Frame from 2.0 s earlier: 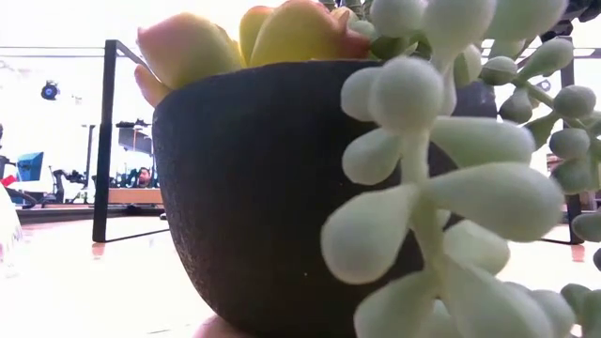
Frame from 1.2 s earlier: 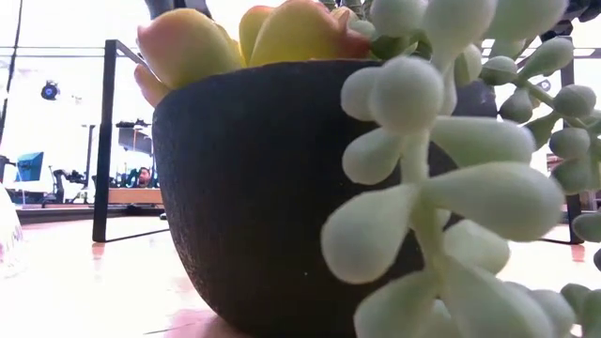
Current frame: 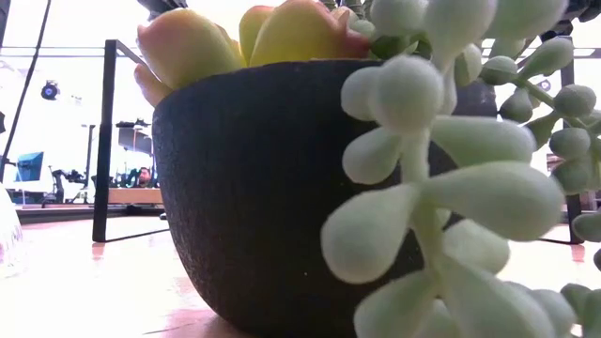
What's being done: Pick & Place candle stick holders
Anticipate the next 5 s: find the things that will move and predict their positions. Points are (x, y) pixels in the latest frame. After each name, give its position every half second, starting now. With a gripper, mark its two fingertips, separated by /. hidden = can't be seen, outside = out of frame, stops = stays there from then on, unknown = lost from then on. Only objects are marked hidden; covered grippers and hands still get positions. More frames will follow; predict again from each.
robot's left gripper: (180, 118)/(183, 117) (178, 131)/(182, 129) (181, 122)/(182, 122) (197, 76)/(198, 75) (218, 41)/(218, 40) (221, 33)/(220, 32) (225, 34)/(224, 33) (230, 36)/(229, 34) (216, 51)/(215, 49) (205, 60)/(205, 58) (207, 67)/(206, 65)

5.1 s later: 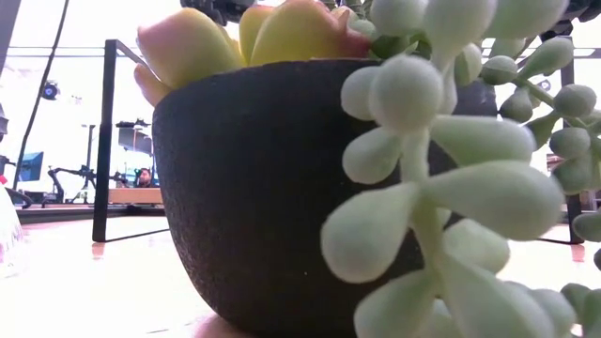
robot's left gripper: (208, 69)/(207, 67) (221, 68)/(220, 66) (217, 58)/(217, 57) (211, 70)/(210, 68) (211, 70)/(210, 68) (212, 71)/(210, 67) (215, 69)/(213, 65) (218, 68)/(215, 59) (222, 55)/(219, 45) stops

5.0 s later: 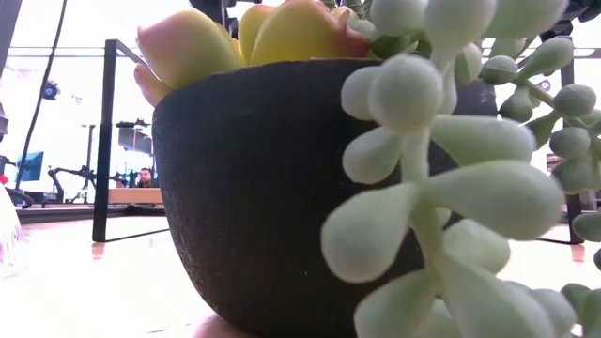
robot's left gripper: (225, 53)/(220, 44) (229, 58)/(226, 52) (227, 59)/(226, 58) (220, 54)/(220, 53) (219, 56)/(219, 56) (218, 63)/(218, 62) (219, 65)/(219, 65) (217, 61)/(217, 61) (217, 66)/(217, 66) (218, 67)/(217, 64) (219, 67)/(217, 60)

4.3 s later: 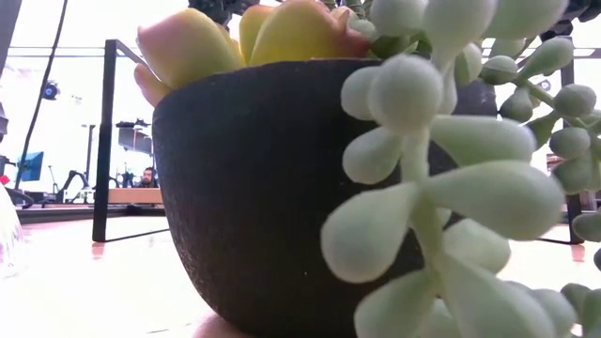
robot's left gripper: (218, 67)/(217, 65) (218, 67)/(217, 63) (221, 61)/(220, 52) (223, 54)/(223, 40) (229, 42)/(229, 27) (228, 42)/(228, 28) (219, 63)/(216, 51) (232, 51)/(234, 48) (244, 74)/(250, 73) (257, 125)/(259, 124) (261, 161)/(262, 161)

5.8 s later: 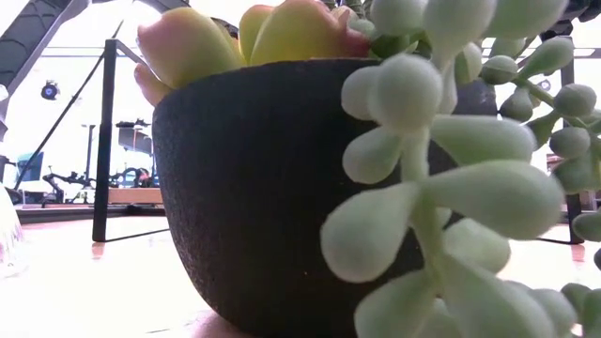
robot's left gripper: (267, 156)/(267, 153) (267, 161)/(266, 159) (261, 173)/(261, 172) (262, 174)/(262, 174) (276, 147)/(275, 147) (294, 126)/(293, 125) (306, 104)/(305, 103) (309, 99)/(307, 98) (320, 106)/(317, 105) (321, 121)/(318, 121) (322, 126)/(318, 125)

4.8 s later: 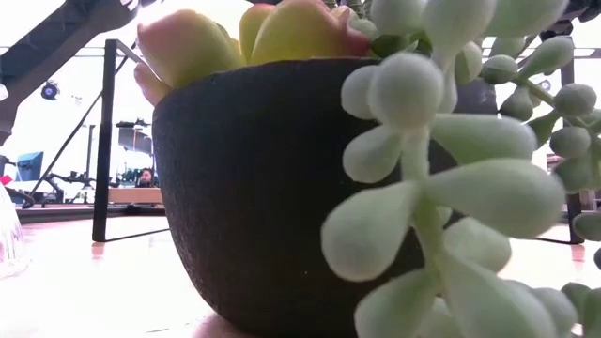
robot's left gripper: (321, 126)/(317, 125) (326, 126)/(321, 125) (328, 126)/(323, 124) (331, 117)/(326, 115) (328, 81)/(324, 80) (300, 0)/outside outside outside outside outside outside

